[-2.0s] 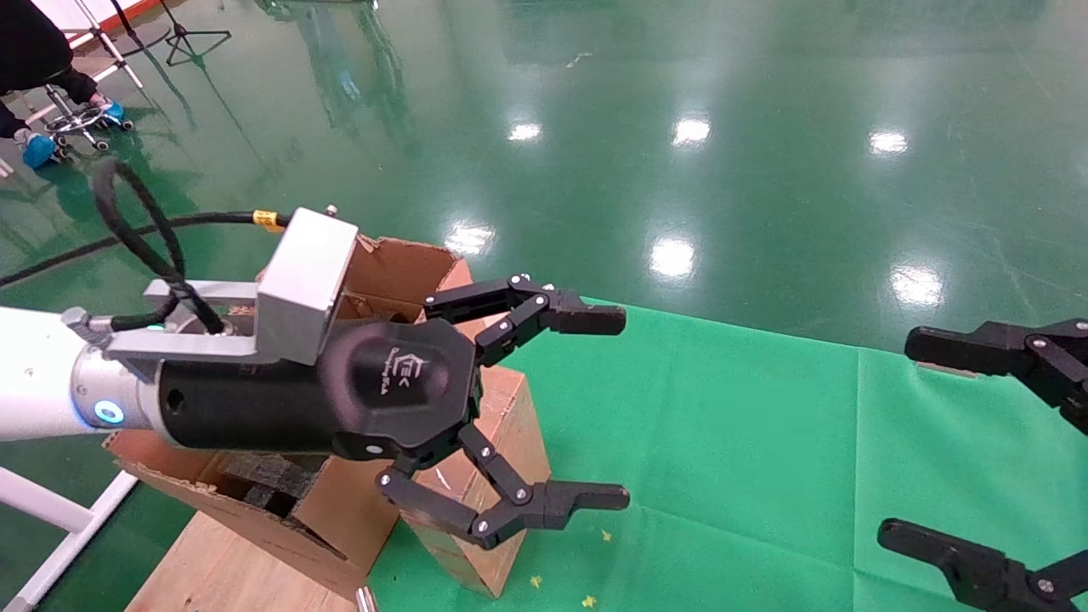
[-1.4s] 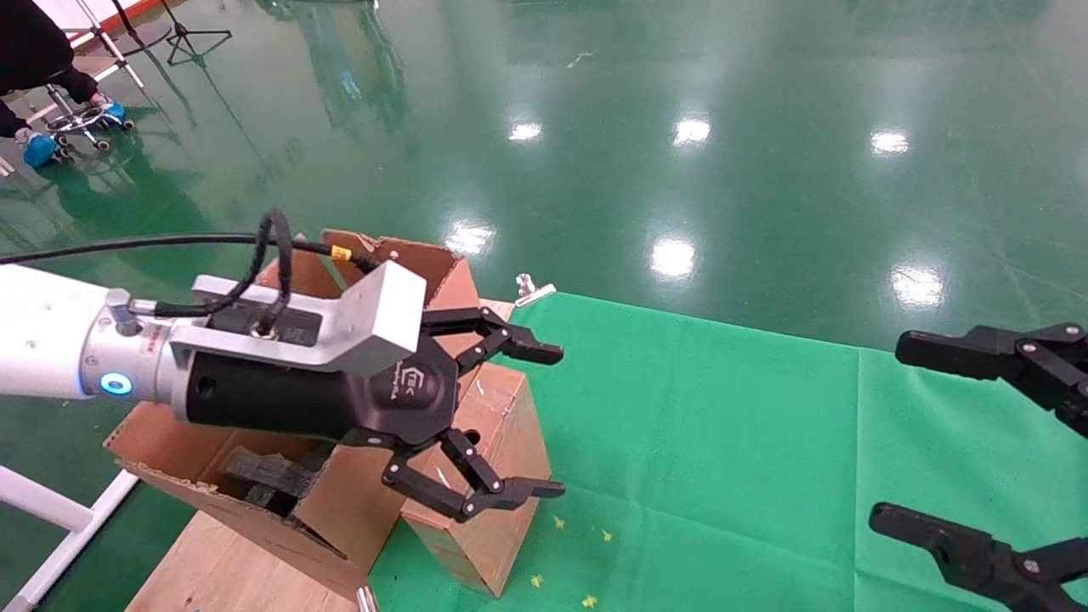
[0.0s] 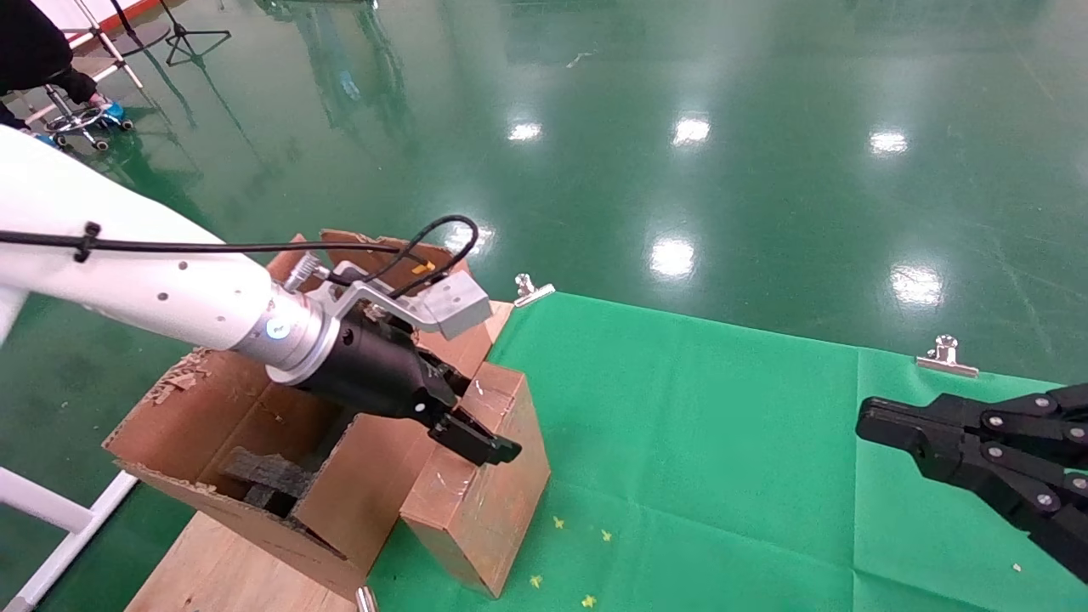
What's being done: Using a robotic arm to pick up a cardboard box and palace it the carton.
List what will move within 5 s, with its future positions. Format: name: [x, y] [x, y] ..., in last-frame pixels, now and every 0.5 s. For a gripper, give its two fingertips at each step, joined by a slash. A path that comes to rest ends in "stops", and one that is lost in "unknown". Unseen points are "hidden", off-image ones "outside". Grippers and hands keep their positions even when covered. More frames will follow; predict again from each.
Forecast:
small cardboard box: [478, 479] [478, 479] [477, 479] [456, 427] [406, 265] [238, 205] [207, 339] [249, 371] [269, 389] [274, 394] [333, 430]
robot's left gripper: [515, 447]/[484, 391] [515, 460]/[486, 402] [518, 453]/[492, 402] [521, 434]/[505, 402] [491, 287]/[479, 268] [271, 171]/[255, 154] [228, 268]/[213, 257] [258, 312]/[244, 303] [278, 346]/[265, 337] [282, 354]/[266, 344] [288, 344]/[264, 329]
robot's right gripper: [1023, 478]/[1025, 463] [1024, 477]/[1025, 463] [1026, 504]/[1034, 442] [1047, 551]/[1060, 414] [1072, 585]/[1085, 400] [1078, 593]/outside stops

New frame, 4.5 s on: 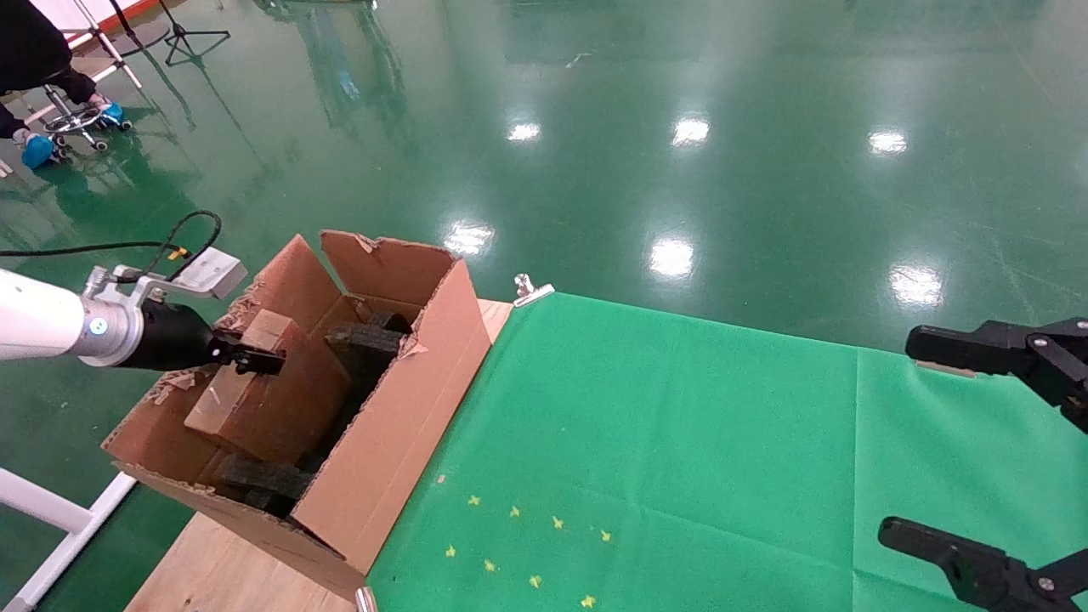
small cardboard box: [274, 394] [333, 430] [333, 430] [333, 430] [333, 430] [333, 430] [333, 430] hidden hidden hidden hidden
robot's left gripper: [282, 354]/[266, 344] [288, 344]/[264, 329] [317, 283]/[281, 256] [327, 273]/[288, 240] [391, 261]/[357, 222] [472, 271]/[443, 218] [549, 321]/[529, 244] [612, 450]/[608, 316] [623, 507]/[626, 348] [621, 491]/[622, 339] [620, 488]/[620, 337]

